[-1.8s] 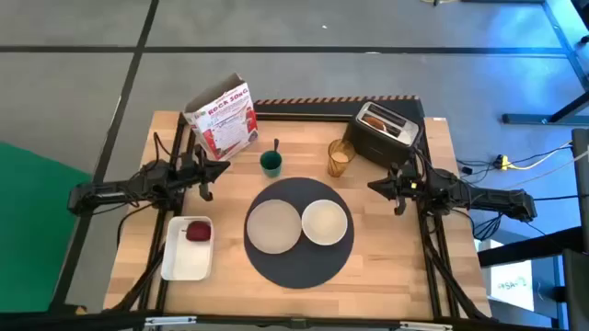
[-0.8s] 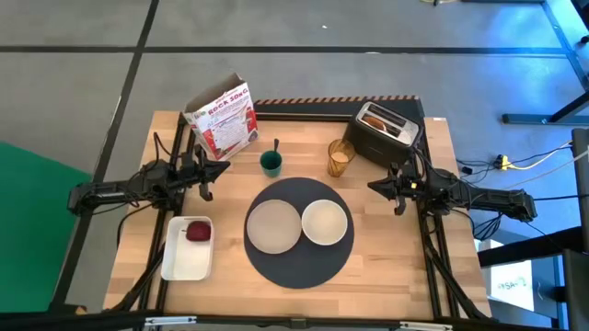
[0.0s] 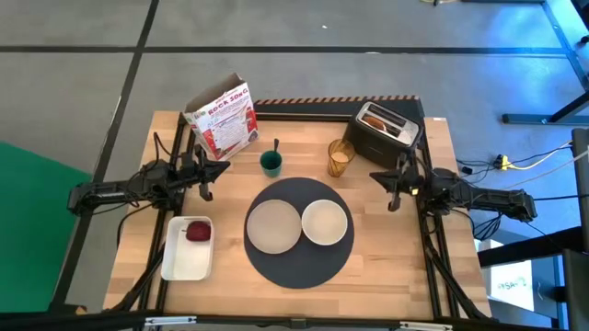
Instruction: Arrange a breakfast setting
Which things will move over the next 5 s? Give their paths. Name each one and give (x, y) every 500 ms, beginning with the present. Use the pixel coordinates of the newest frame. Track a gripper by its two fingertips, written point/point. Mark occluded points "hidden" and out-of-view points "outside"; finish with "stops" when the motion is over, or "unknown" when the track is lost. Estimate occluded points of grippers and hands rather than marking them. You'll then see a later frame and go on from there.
red and white cereal box: (222, 119) (222, 119) (222, 119) (222, 119) (222, 119) (222, 119) (222, 119) (223, 118) (226, 114) (234, 98) (242, 95)
robot's left gripper: (231, 164)/(231, 164) (229, 162)/(229, 162) (218, 164)/(218, 164) (242, 151)/(242, 151) (237, 114)/(243, 120) (189, 83)/(207, 94) (176, 107)/(196, 120) (193, 111)/(211, 122) (206, 119)/(209, 121) (205, 103)/(205, 103) (211, 103)/(211, 103)
robot's right gripper: (369, 175)/(369, 175) (381, 154)/(381, 154) (386, 151)/(386, 151) (395, 156)/(390, 150) (377, 154)/(375, 146) (357, 141)/(359, 133) (340, 132)/(343, 124) (339, 137)/(340, 128) (337, 134)/(340, 125) (311, 104)/(316, 93) (282, 105)/(285, 83)

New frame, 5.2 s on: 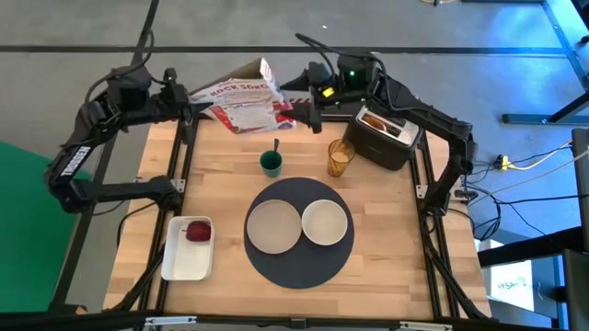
red and white cereal box: (245, 99) (250, 97) (250, 114) (256, 106) (271, 97) (287, 88) (295, 72) (300, 65) (290, 86) (271, 123) (253, 159)
robot's left gripper: (212, 103)/(212, 103) (221, 110)/(221, 110) (221, 108)/(221, 108) (232, 97)/(232, 97) (226, 91)/(229, 105) (246, 106)/(246, 132) (242, 94)/(247, 120) (272, 104)/(273, 128) (264, 104)/(265, 121) (220, 132)/(219, 149) (210, 148)/(205, 164)
robot's right gripper: (279, 111)/(281, 88) (278, 102)/(284, 81) (277, 114)/(279, 92) (275, 108)/(275, 106) (303, 77)/(303, 76) (309, 68)/(309, 68) (319, 58)/(319, 58) (319, 59)/(319, 58) (317, 73)/(316, 71) (363, 48)/(374, 34) (375, 85)/(386, 74)

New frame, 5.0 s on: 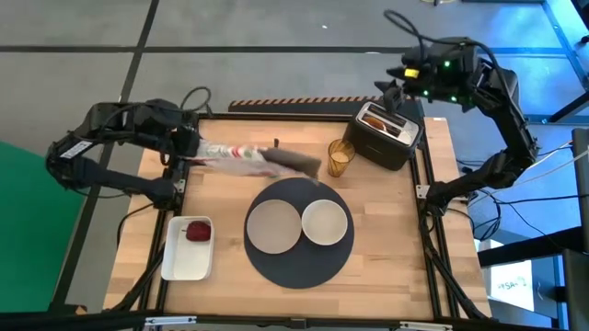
red and white cereal box: (253, 159) (262, 173) (272, 187) (281, 200) (282, 196) (284, 192) (284, 190) (283, 188) (283, 186) (283, 189) (283, 195)
robot's left gripper: (210, 148)/(205, 164) (230, 167)/(222, 180) (240, 168)/(232, 181) (243, 165)/(235, 177) (244, 159)/(236, 170) (250, 151)/(241, 160) (255, 149)/(245, 157) (260, 150)/(249, 156) (260, 148)/(249, 153) (257, 151)/(247, 158) (249, 157)/(240, 167)
robot's right gripper: (375, 85)/(386, 74) (388, 109)/(398, 99) (395, 110)/(405, 98) (399, 113)/(408, 101) stops

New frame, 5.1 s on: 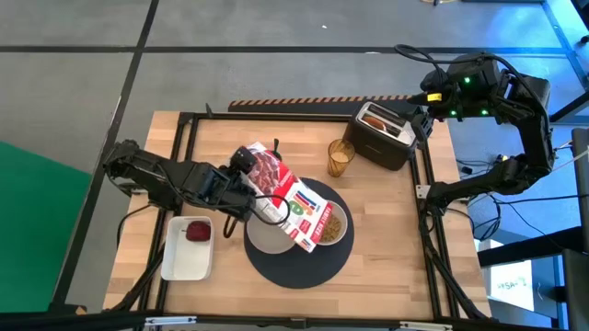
red and white cereal box: (283, 197) (283, 198) (267, 169) (250, 140) (242, 125) (246, 132) (250, 140) (250, 139) (246, 120) (208, 98) (214, 105)
robot's left gripper: (248, 159)/(240, 169) (243, 169)/(237, 182) (228, 166)/(228, 182) (217, 160)/(222, 175) (226, 156)/(229, 172) (234, 158)/(238, 173) (235, 144)/(242, 164) (234, 126)/(239, 142) (224, 110)/(225, 110) (201, 105)/(201, 105) (214, 121)/(214, 121)
robot's right gripper: (398, 114)/(407, 102) (396, 111)/(405, 99) (387, 106)/(393, 94) (349, 125)/(349, 110) (300, 125)/(298, 107) (286, 126)/(284, 115) (287, 131)/(287, 129) (288, 135)/(287, 133) (286, 122)/(288, 111) (289, 119)/(293, 103) (291, 125)/(295, 110)

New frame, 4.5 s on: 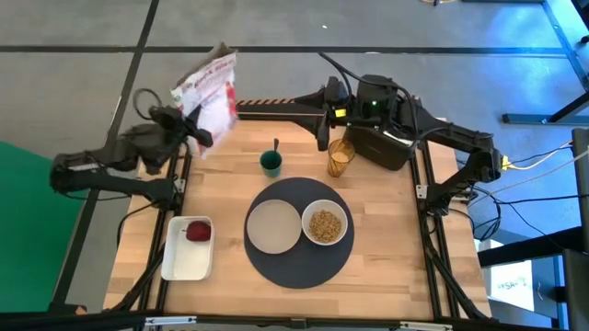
red and white cereal box: (208, 98) (214, 105) (220, 111) (224, 113) (226, 114) (222, 114) (212, 114) (206, 115) (202, 117) (198, 120) (197, 120)
robot's left gripper: (201, 105)/(201, 105) (214, 121)/(214, 121) (220, 120)/(220, 120) (221, 125)/(226, 127) (211, 114)/(219, 118) (197, 94)/(205, 101) (236, 98)/(242, 107) (241, 93)/(248, 102) (225, 93)/(234, 98) (213, 96)/(226, 97) (201, 93)/(215, 93)
robot's right gripper: (289, 119)/(293, 103) (291, 125)/(295, 110) (292, 124)/(297, 111) (293, 126)/(298, 112) (298, 117)/(303, 104) (319, 92)/(327, 82) (354, 83)/(365, 75) (358, 101)/(367, 96) (344, 97)/(353, 92) (325, 98)/(333, 93) (290, 99)/(297, 97)

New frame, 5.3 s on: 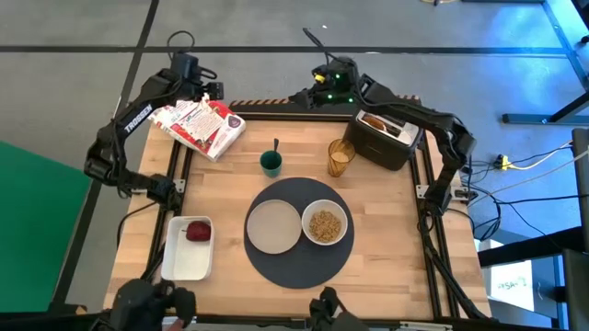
red and white cereal box: (197, 120) (197, 120) (197, 120) (198, 120) (203, 116) (206, 114) (221, 104) (223, 84) (243, 83) (250, 87) (250, 91)
robot's left gripper: (204, 94)/(218, 93) (210, 122)/(222, 118) (195, 144)/(205, 135) (194, 149)/(203, 140) (198, 148)/(206, 138) (202, 144)/(202, 143) (207, 121)/(207, 120) (201, 106)/(202, 106) (209, 102)/(209, 102) (211, 104)/(212, 104) (205, 98)/(212, 105)
robot's right gripper: (289, 97)/(297, 94) (300, 89)/(305, 88) (305, 100)/(310, 95) (308, 106)/(314, 100) (309, 107)/(315, 101) (310, 109)/(316, 103) (305, 102)/(310, 96) (296, 93)/(299, 85) (285, 84)/(287, 77) (277, 82)/(276, 76) (271, 83)/(271, 82)

